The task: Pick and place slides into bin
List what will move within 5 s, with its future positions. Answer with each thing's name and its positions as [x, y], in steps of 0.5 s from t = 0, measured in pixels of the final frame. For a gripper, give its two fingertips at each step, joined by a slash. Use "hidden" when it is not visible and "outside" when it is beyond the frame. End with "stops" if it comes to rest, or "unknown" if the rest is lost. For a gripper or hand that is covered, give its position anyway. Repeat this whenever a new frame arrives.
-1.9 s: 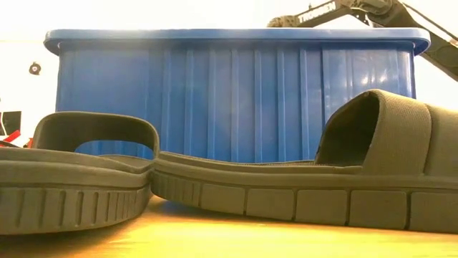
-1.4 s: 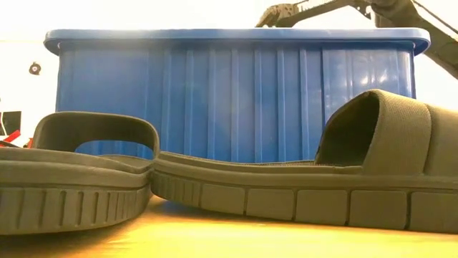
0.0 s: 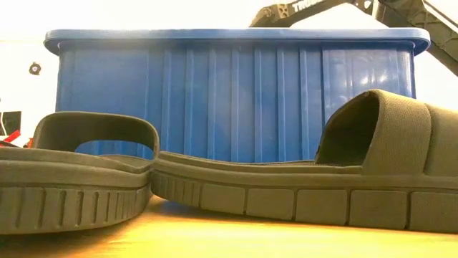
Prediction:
right gripper: [246, 126]/[258, 126] [249, 129]/[259, 129] [252, 133]/[260, 133] [253, 135]/[260, 135] [253, 132]/[260, 132] [250, 122]/[257, 122] [249, 117]/[256, 117] [255, 124]/[263, 124] [264, 130]/[271, 130] [273, 135]/[280, 135] [274, 135]/[281, 135]

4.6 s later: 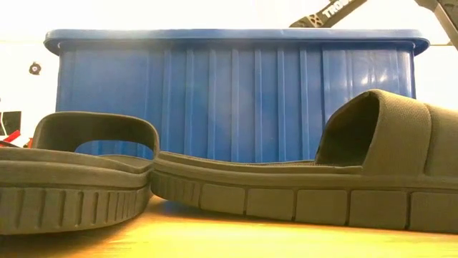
right gripper: [275, 136]/[282, 136] [274, 135]/[281, 135] [274, 134]/[281, 134] [275, 136]/[283, 136] [276, 138]/[284, 138] [276, 140]/[287, 140] [274, 138]/[287, 138] [270, 133]/[285, 133] [260, 80]/[282, 80] [273, 5]/[312, 3] outside

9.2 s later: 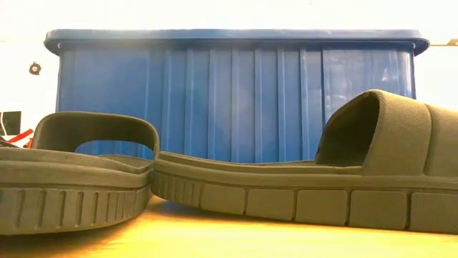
left gripper: outside outside outside [209, 77]/[218, 76] [229, 109]/[236, 107] [231, 133]/[238, 132] [223, 150]/[230, 148] [215, 158]/[222, 157] [211, 159]/[219, 158] [213, 151]/[222, 149] [214, 111]/[222, 110]

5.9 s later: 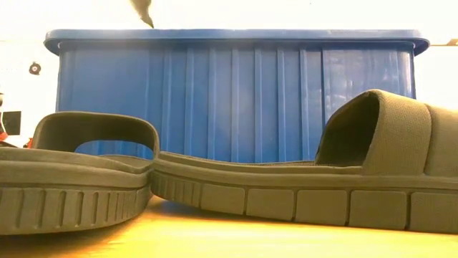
blue plastic bin: [237, 108] [237, 108] [237, 108] [237, 108] [241, 107] [263, 107] [263, 107] [268, 107] [276, 107] stops
left gripper: [152, 29]/[155, 28] [107, 53]/[111, 52] [76, 77]/[80, 76] [63, 91]/[67, 89] [56, 117]/[60, 115] [85, 119]/[89, 117] [79, 131]/[85, 129] [78, 140]/[83, 138] [80, 143]/[86, 142] [79, 144]/[84, 142] [75, 143]/[81, 141]

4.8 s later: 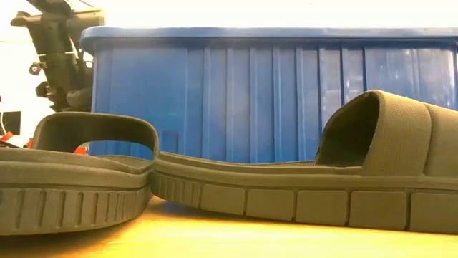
left gripper: [77, 144]/[83, 143] [72, 141]/[77, 140] [47, 123]/[53, 123] [35, 97]/[42, 98] [33, 106]/[54, 105] [43, 122]/[65, 121] [45, 131]/[63, 130] [61, 135]/[75, 133] [77, 138]/[88, 137] [80, 135]/[90, 134] [65, 120]/[76, 121]

